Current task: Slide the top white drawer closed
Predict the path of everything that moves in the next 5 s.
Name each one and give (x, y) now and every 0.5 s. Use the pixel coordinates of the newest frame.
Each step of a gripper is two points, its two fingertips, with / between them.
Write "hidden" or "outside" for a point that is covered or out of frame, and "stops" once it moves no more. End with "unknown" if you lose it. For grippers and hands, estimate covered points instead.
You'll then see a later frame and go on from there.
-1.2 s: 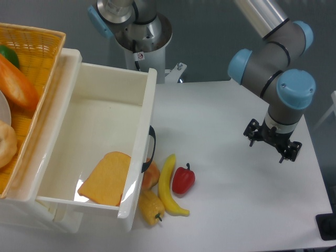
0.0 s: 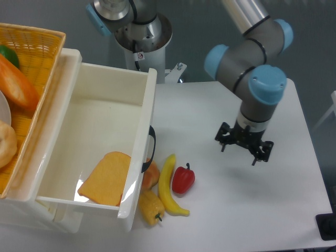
white drawer with black handle: (98, 142) (98, 142) (98, 142) (98, 142) (97, 141) (95, 139) (91, 138) (85, 136) (78, 134) (69, 133) (55, 133)
slice of toast: (107, 180) (107, 180) (107, 180) (107, 180) (106, 179) (105, 177) (101, 175) (96, 173) (90, 171) (81, 170) (67, 170)
gripper: (253, 163)/(225, 150) (219, 162)/(203, 156) (184, 158)/(184, 158) (169, 154)/(169, 154) (161, 150)/(161, 150) (157, 150)/(157, 150) (150, 150)/(150, 150) (145, 147)/(145, 147) (138, 143)/(138, 143) (131, 143)/(131, 143) (115, 143)/(115, 143)

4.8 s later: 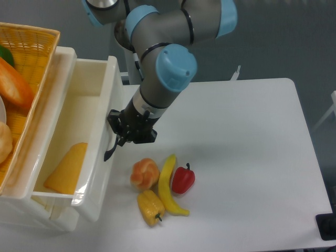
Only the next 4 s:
white drawer with black handle: (60, 133) (45, 133) (34, 133) (22, 133) (16, 134) stops
slice of toast: (72, 170) (57, 170) hidden hidden hidden hidden hidden hidden hidden
gripper: (122, 143)/(122, 143) (108, 143)/(108, 143) (97, 142)/(97, 142) (83, 144)/(83, 144) (75, 151)/(75, 151) (129, 162)/(108, 153) (220, 160)/(188, 149) (277, 156)/(248, 144) (292, 149)/(267, 132)

